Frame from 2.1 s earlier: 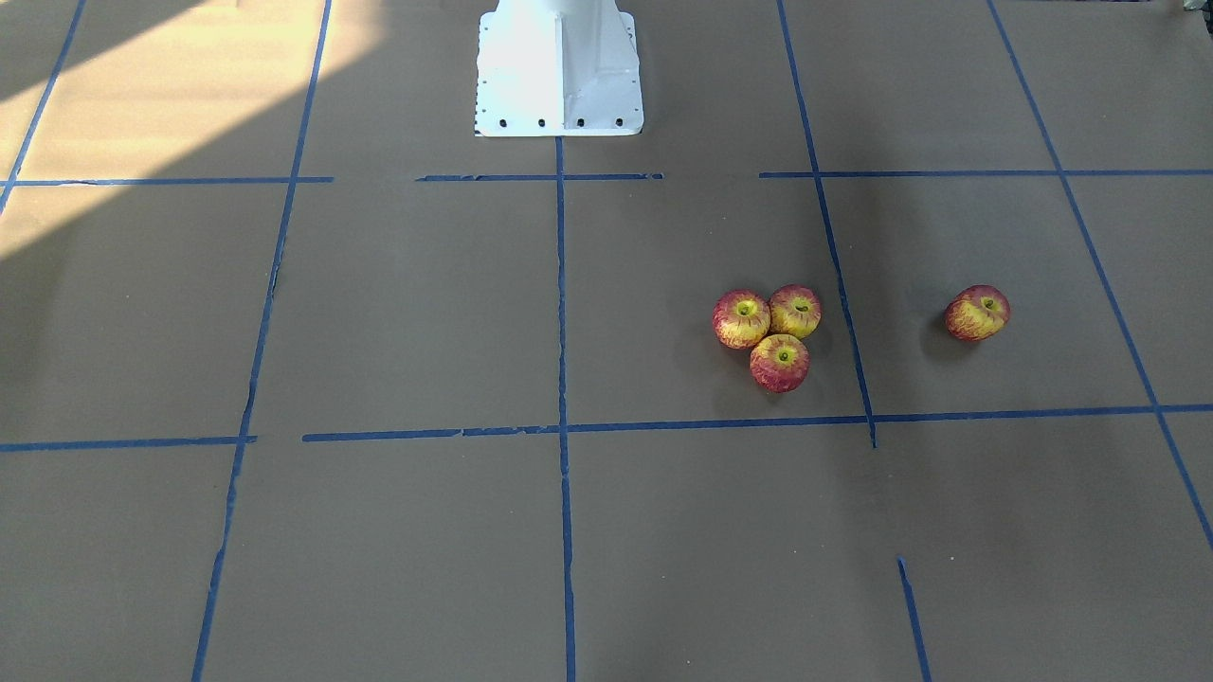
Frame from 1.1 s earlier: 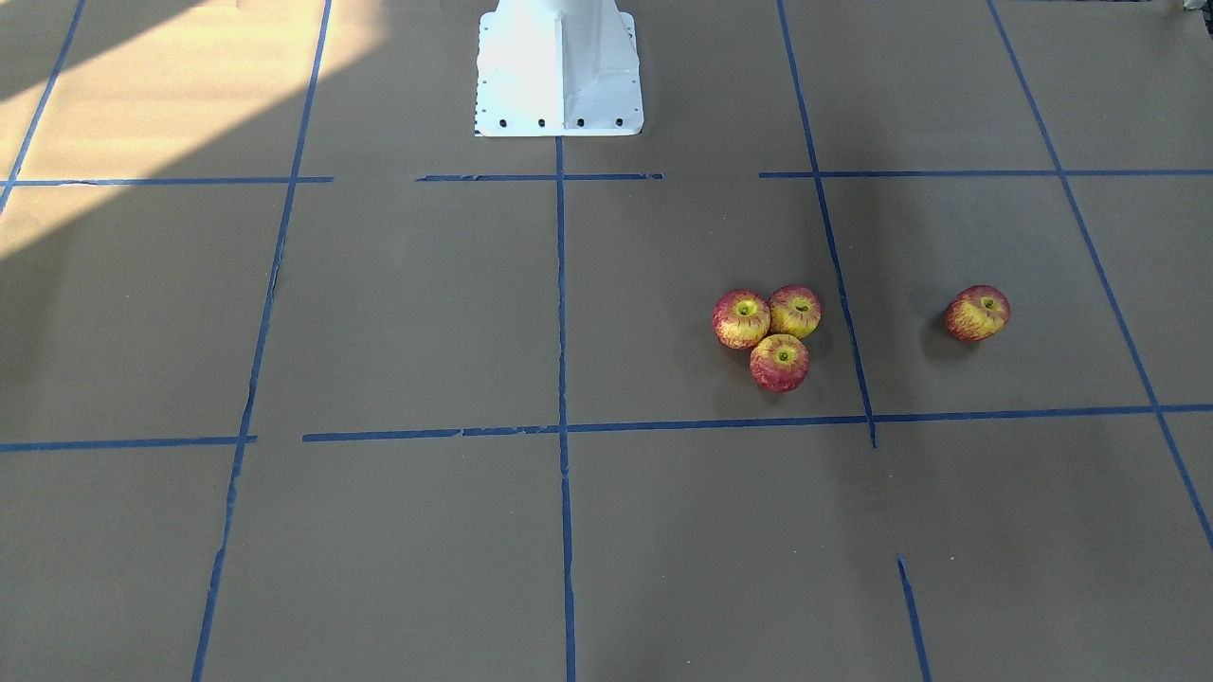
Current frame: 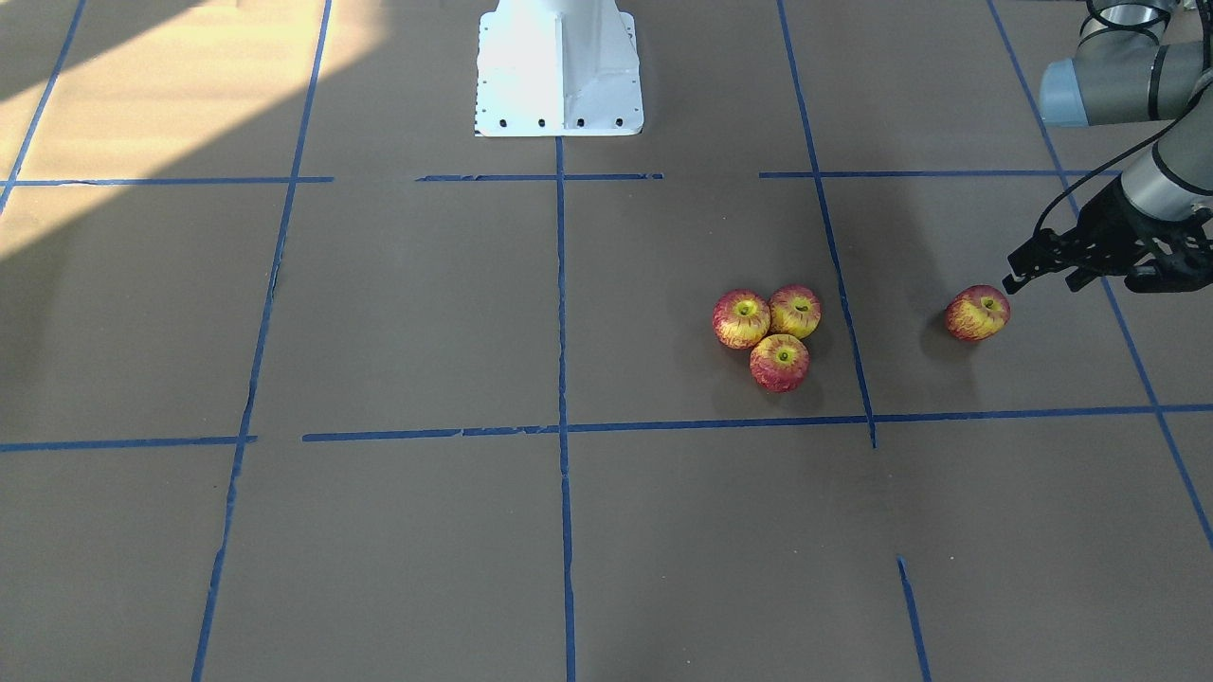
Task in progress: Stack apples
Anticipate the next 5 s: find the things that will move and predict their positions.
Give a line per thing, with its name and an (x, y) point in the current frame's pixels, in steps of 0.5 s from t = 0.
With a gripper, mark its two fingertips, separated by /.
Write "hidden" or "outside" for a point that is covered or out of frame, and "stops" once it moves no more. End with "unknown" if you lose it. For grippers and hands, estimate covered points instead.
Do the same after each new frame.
red and yellow apple: (976, 314) (976, 314) (976, 314) (975, 314) (948, 310) (884, 300) (819, 291) (807, 295) (799, 299) (791, 304) (790, 306)
robot's left gripper: (1067, 288)/(1007, 290) (1028, 304)/(969, 307) (1011, 309)/(954, 313) (1011, 319)/(955, 324) (995, 324)/(952, 328) (958, 308)/(916, 314) (846, 296)/(803, 308) (808, 295)/(764, 308) (810, 306)/(764, 319) (814, 312)/(769, 326) (814, 314)/(769, 328)

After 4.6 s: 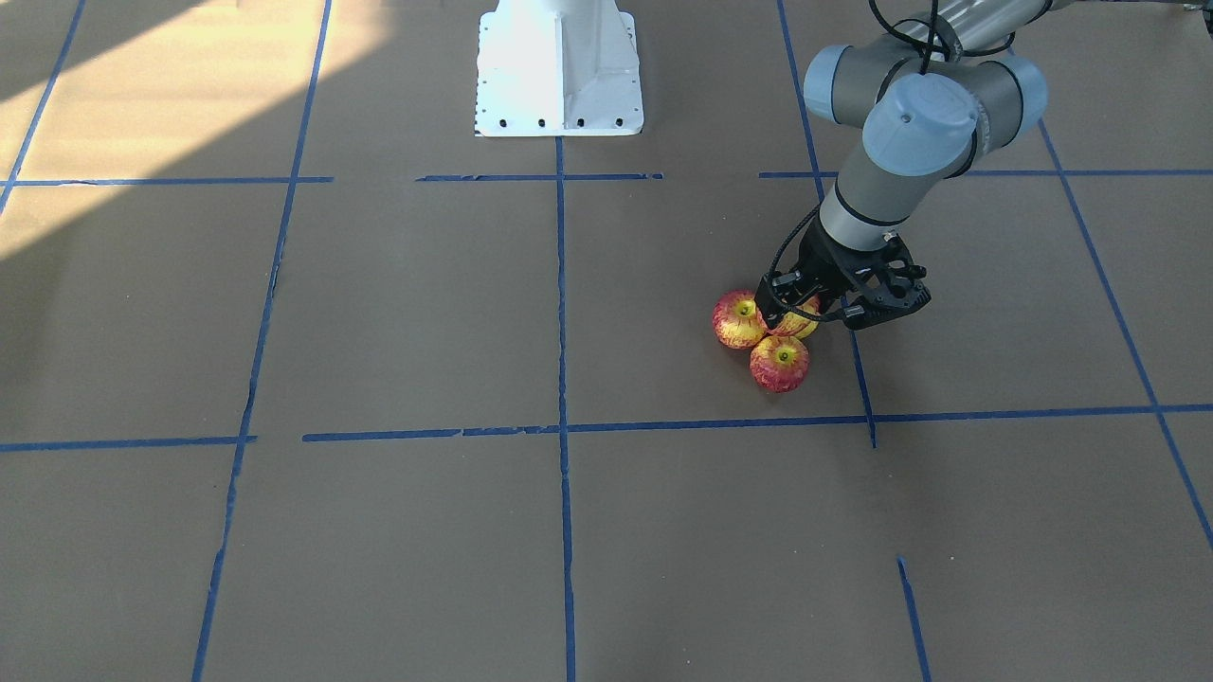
robot's left gripper: (814, 313)/(769, 326) (814, 314)/(769, 328) (820, 310)/(763, 327) (825, 303)/(763, 318) (1027, 296)/(951, 300) outside/(1193, 247) outside outside outside outside outside

